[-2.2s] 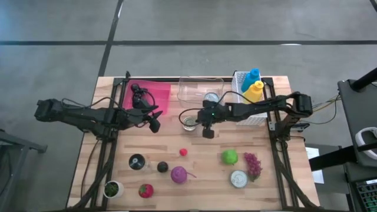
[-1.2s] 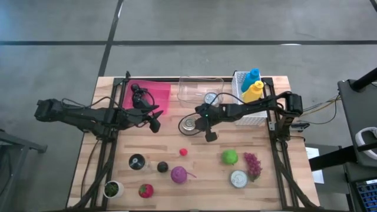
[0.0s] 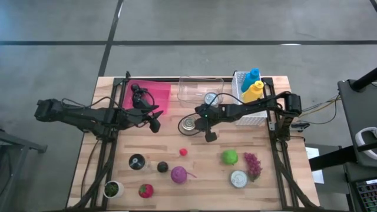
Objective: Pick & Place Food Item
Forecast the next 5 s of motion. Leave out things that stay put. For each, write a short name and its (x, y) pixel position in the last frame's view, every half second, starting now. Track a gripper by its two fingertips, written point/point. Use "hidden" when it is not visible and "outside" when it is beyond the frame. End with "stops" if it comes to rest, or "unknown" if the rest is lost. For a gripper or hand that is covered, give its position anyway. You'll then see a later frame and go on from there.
robot's right gripper: (195, 129)/(195, 129) (193, 129)/(193, 129) (194, 128)/(194, 128) (194, 128)/(194, 128) (196, 129)/(196, 129) (197, 129)/(197, 129) (200, 132)/(200, 132) (205, 131)/(205, 131) (204, 130)/(203, 130) (204, 133)/(202, 127) (204, 133)/(201, 126)

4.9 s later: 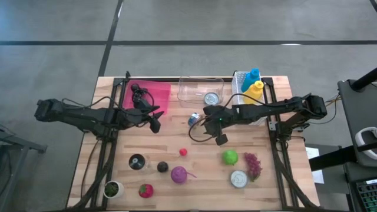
robot's right gripper: (204, 133)/(201, 126) (204, 133)/(201, 127) (204, 133)/(201, 126) (203, 132)/(200, 126) (197, 130)/(195, 124) (195, 129)/(190, 120) (198, 127)/(191, 114) (198, 127)/(190, 115) (200, 128)/(191, 116) (202, 126)/(193, 113) (201, 126)/(192, 113)

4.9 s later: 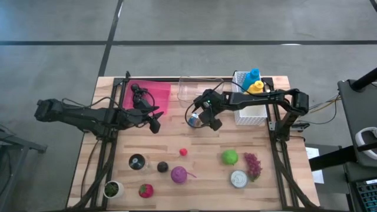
robot's right gripper: (201, 125)/(192, 113) (200, 128)/(191, 117) (201, 130)/(191, 120) (201, 131)/(191, 120) (200, 131)/(191, 120) (196, 130)/(188, 119) (195, 130)/(188, 118) (196, 129)/(190, 119) (195, 126)/(192, 121) stops

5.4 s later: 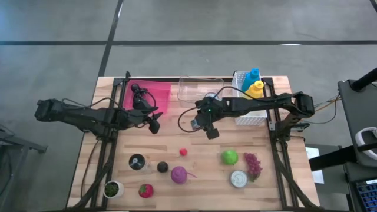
blue-labeled tin can: (197, 123) (195, 117) (193, 110) (195, 98) (196, 90) (192, 92) stops
robot's right gripper: (196, 128)/(194, 122) (196, 127)/(195, 121) (191, 118)/(190, 112) (192, 97)/(193, 92) (192, 94)/(194, 90) (188, 94)/(190, 90) (189, 96)/(191, 92) (190, 99)/(192, 96) (190, 101)/(192, 97) (189, 100)/(191, 94) (190, 96)/(193, 90)

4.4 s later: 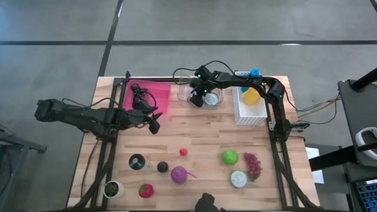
robot's right gripper: (190, 100)/(192, 95) (189, 97)/(191, 91) (190, 94)/(193, 89) (192, 92)/(197, 87) (192, 96)/(195, 92) (195, 96)/(198, 91) (195, 96)/(198, 91) (195, 97)/(199, 92) (195, 96)/(199, 92) (191, 98)/(197, 91) (189, 93)/(197, 86)

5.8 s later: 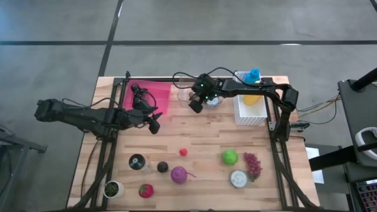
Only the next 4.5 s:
blue-labeled tin can: (196, 95) (196, 94) (197, 92) (198, 90) (196, 92) (194, 95) (193, 95) (192, 93) (192, 90) (191, 88)
robot's right gripper: (189, 105)/(195, 96) (189, 104)/(195, 95) (190, 100)/(197, 91) (191, 96)/(198, 87) (190, 100)/(197, 91) (188, 104)/(194, 96) (185, 104)/(190, 95) (185, 107)/(190, 99) (186, 101)/(192, 92) (185, 95)/(192, 87)

